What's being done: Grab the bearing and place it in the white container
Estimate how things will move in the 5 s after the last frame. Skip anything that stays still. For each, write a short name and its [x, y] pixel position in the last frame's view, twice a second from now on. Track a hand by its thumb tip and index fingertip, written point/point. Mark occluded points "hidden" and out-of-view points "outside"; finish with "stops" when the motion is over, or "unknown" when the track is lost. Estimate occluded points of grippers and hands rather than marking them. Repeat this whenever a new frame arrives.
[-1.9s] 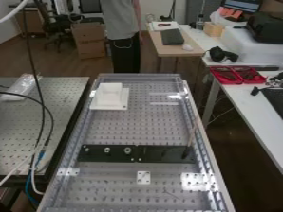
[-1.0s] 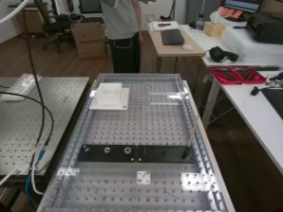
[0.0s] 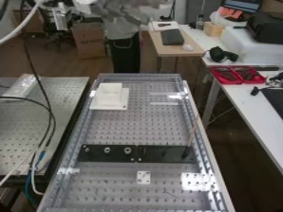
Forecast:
five-fingered robot hand: [126, 7]/[168, 1] [125, 35]/[164, 31] [123, 64]/[160, 60] [121, 88]/[152, 87] [119, 110]/[141, 110] [116, 132]/[130, 134] [119, 141]/[131, 142] [123, 146]/[134, 146] stops
human hand (gloved) on the left: outside outside [125, 3]/[132, 5] [125, 8]/[132, 11] [125, 16]/[132, 20] [126, 25]/[132, 29] [126, 29]/[133, 33] [127, 32]/[132, 36] stops

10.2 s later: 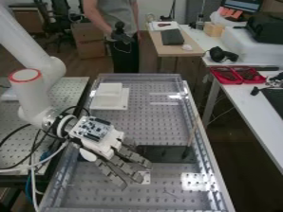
five-fingered robot hand: [124, 151]/[133, 149] [124, 151]/[132, 149] [124, 150]/[131, 149] [121, 127]/[129, 125] [116, 94]/[124, 93] [109, 57]/[117, 55] [103, 48]/[110, 46] [103, 63]/[110, 62] [106, 82]/[114, 82] [108, 85]/[116, 85] [106, 85]/[119, 82]
human hand (gloved) on the left: [128, 38]/[132, 41] [128, 38]/[132, 41] [129, 36]/[133, 38] [130, 22]/[134, 23] [128, 11]/[132, 12] [123, 3]/[128, 3] [119, 5]/[123, 6] [118, 15]/[122, 16] [118, 22]/[122, 24] [119, 21]/[122, 23] [117, 19]/[123, 22]
human hand (bare) on the right: [138, 38]/[139, 43] [138, 38]/[139, 43] [139, 39]/[140, 44] [139, 39]/[140, 44] [138, 38]/[139, 43] [136, 37]/[138, 42] [130, 38]/[133, 42] stops

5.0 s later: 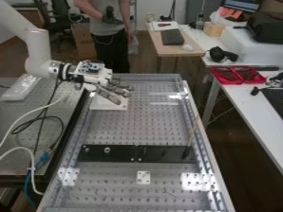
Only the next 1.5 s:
five-fingered robot hand: [106, 85]/[119, 82] [105, 73]/[120, 71] [106, 40]/[139, 35] [108, 9]/[147, 3]
human hand (gloved) on the left: [117, 19]/[123, 22] [122, 0]/[129, 2] outside outside
human hand (bare) on the right: [129, 40]/[132, 44] [157, 34]/[165, 32] [163, 38]/[172, 38] [163, 37]/[172, 36]

